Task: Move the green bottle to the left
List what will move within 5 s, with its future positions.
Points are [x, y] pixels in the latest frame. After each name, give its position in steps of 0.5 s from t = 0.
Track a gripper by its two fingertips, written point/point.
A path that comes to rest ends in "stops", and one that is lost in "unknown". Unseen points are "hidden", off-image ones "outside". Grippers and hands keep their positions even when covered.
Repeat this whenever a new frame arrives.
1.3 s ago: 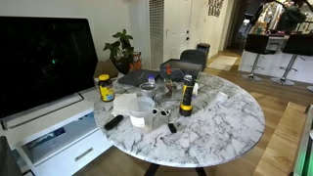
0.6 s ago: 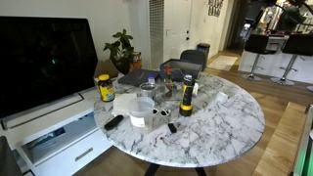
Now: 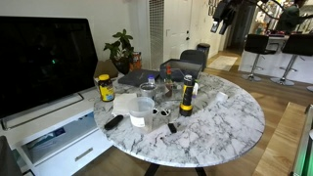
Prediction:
green bottle: [168, 79] [168, 79] [168, 79] [168, 79] [168, 79] [168, 79] [168, 79] [168, 79] [168, 79] [171, 78] [176, 78]
gripper: [221, 35]/[214, 33] [194, 43]/[185, 44] [184, 51]/[174, 53] [183, 50]/[174, 52] [180, 54]/[170, 56] [179, 60]/[170, 62] [176, 64]/[168, 66] [173, 67]/[167, 68] [172, 69]/[167, 70] [173, 69]/[169, 70] [183, 66]/[180, 67]

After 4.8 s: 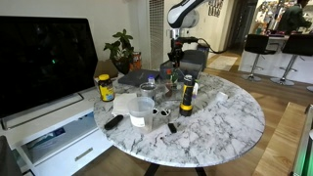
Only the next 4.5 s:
green bottle: [174, 77] [179, 78] [183, 79] [180, 82] [175, 85] [171, 88] [170, 90] stops
gripper: [178, 67]/[175, 68] [189, 66]/[186, 66] [191, 66]/[188, 66] [186, 68]/[184, 69] [181, 70]/[179, 71] [177, 75]/[174, 76] [173, 77]/[170, 78] [172, 75]/[166, 78] [176, 62]/[164, 64] [184, 52]/[172, 54]

